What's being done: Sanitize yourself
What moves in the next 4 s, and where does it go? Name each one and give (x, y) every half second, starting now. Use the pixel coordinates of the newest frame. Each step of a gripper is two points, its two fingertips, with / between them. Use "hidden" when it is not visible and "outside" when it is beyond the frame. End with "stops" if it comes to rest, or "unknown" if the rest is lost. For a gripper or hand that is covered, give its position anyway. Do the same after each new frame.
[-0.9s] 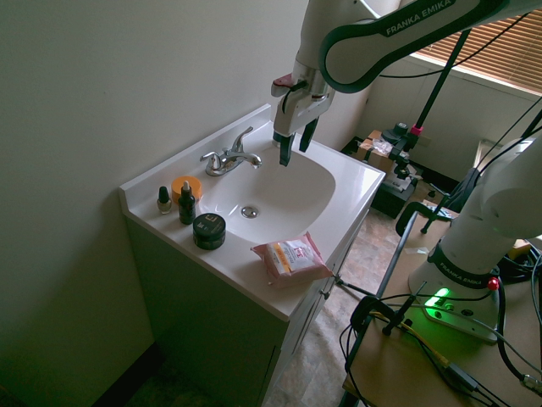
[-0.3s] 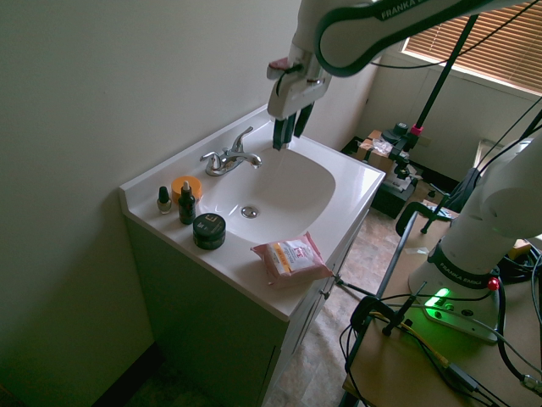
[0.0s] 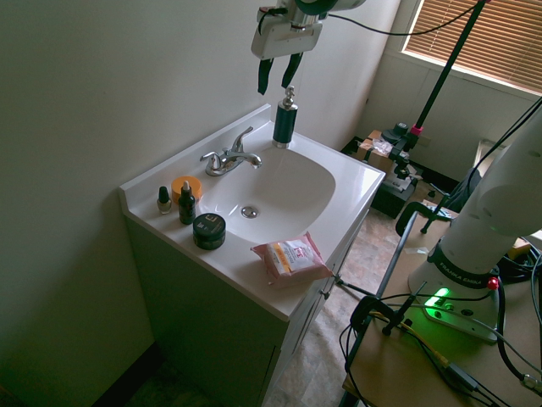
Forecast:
robot gripper: (262, 93)/(284, 86) (269, 83)/(284, 80) (281, 82)/(287, 81) (288, 83)/(291, 83) (289, 89)/(292, 89) (290, 91)/(292, 91) (286, 78)/(289, 78) (284, 99)/(289, 97) (282, 127)/(298, 118)

